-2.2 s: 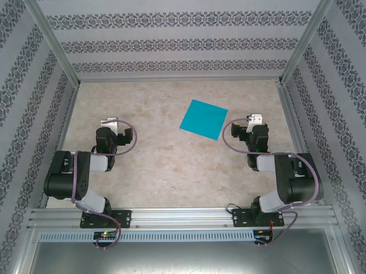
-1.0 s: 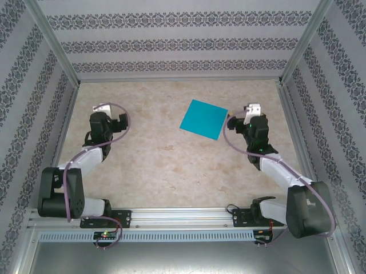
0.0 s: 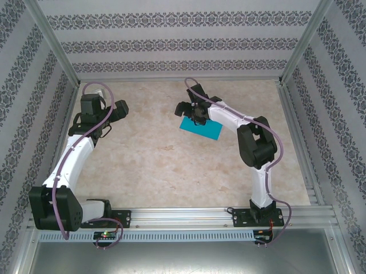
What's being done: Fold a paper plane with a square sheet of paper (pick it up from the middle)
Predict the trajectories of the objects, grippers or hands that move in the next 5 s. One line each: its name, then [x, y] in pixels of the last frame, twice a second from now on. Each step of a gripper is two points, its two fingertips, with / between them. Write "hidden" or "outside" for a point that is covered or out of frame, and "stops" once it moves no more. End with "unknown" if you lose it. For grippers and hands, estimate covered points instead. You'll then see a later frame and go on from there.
teal square paper sheet: [204, 119] [204, 119] [194, 134] [192, 152] [192, 152] [192, 152] [192, 152] [192, 152] [186, 151] [171, 144] [168, 144]
robot's left gripper: [104, 112]/[123, 105] [107, 114]/[126, 108] [109, 115]/[127, 108] [111, 117]/[129, 110] [112, 118]/[130, 110] [113, 119]/[131, 111] [114, 119]/[131, 111] [114, 119]/[132, 112] [120, 124]/[135, 114] [143, 140]/[152, 130] [158, 143]/[162, 137]
robot's right gripper: [180, 113]/[196, 119] [179, 119]/[194, 125] [170, 138]/[186, 142] [170, 158]/[190, 159] [180, 148]/[199, 146] [182, 152]/[200, 149] [182, 154]/[200, 151] [183, 154]/[199, 151] [183, 151]/[190, 151] [165, 138]/[169, 141] [169, 140]/[173, 144]

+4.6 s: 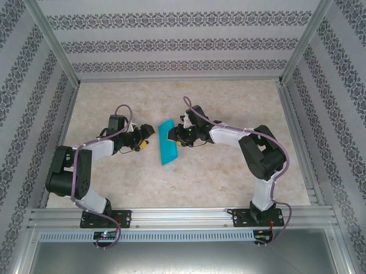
teal square paper sheet: [168, 142] [168, 145] [169, 147] [170, 148] [171, 149] [171, 150] stops
robot's left gripper: [148, 142]/[156, 133] [159, 143]/[162, 138] [162, 142]/[163, 138] [162, 141]/[163, 139] [162, 143]/[162, 143] [164, 146]/[164, 146] [162, 149]/[163, 148] [158, 143]/[162, 139] [138, 140]/[151, 132] [127, 141]/[144, 132] [134, 140]/[150, 132]
robot's right gripper: [167, 139]/[172, 142] [168, 141]/[173, 144] [170, 141]/[174, 145] [170, 142]/[175, 146] [173, 144]/[180, 150] [175, 144]/[185, 148] [175, 148]/[183, 151] [177, 150]/[184, 152] stops

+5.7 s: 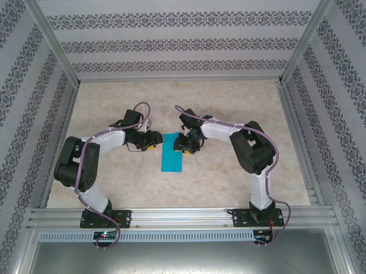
robot's left gripper: [156, 146]/[163, 142] [168, 150]/[169, 149] [167, 151]/[167, 151] stops
robot's right gripper: [178, 152]/[185, 154] [178, 152]/[185, 154] [178, 152]/[185, 154] [186, 143]/[193, 145] [175, 149]/[175, 149] [173, 151]/[173, 151] [174, 152]/[174, 152] [182, 154]/[182, 154] [178, 146]/[178, 146] [175, 149]/[175, 149] [191, 139]/[191, 139]

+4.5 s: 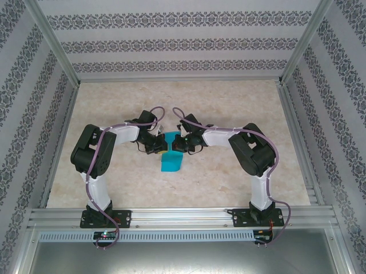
robot's right gripper: [174, 149]/[174, 149] [191, 140]/[191, 140] [175, 142]/[175, 142] [188, 133]/[188, 133] [177, 137]/[177, 137] [190, 131]/[190, 131] [176, 146]/[176, 146] [177, 155]/[177, 155] [179, 156]/[179, 156] [174, 161]/[174, 161] [178, 166]/[178, 166]

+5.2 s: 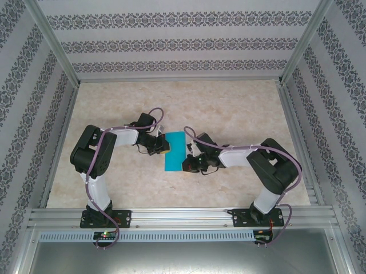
robot's left gripper: [169, 153]/[169, 153] [169, 153]/[169, 153] [169, 153]/[169, 153] [169, 152]/[169, 152] [169, 153]/[169, 152] [169, 151]/[170, 151] [174, 140]/[175, 139] [175, 152]/[175, 152] [183, 153]/[183, 153] [185, 158]/[186, 158] [184, 159]/[185, 159]
robot's right gripper: [183, 170]/[183, 170] [176, 157]/[176, 157] [180, 161]/[180, 161] [188, 164]/[188, 164] [177, 164]/[177, 164] [191, 171]/[191, 171] [190, 156]/[190, 156] [183, 147]/[183, 147] stops

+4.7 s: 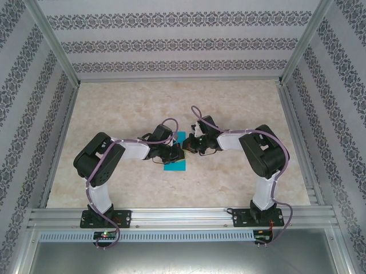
robot's left gripper: [185, 158]/[185, 158] [184, 159]/[184, 159] [184, 160]/[184, 160] [184, 159]/[184, 159] [182, 146]/[182, 146] [180, 146]/[180, 146] [180, 147]/[180, 147] [180, 147]/[180, 147] [180, 147]/[180, 147] [159, 132]/[168, 126] [149, 152]/[164, 142]
robot's right gripper: [182, 148]/[182, 148] [182, 149]/[182, 149] [183, 140]/[183, 140] [185, 131]/[185, 131] [191, 135]/[191, 135] [180, 152]/[180, 152] [181, 157]/[181, 157] [183, 167]/[183, 167] [189, 173]/[189, 173] [180, 149]/[186, 151] [178, 150]/[184, 151]

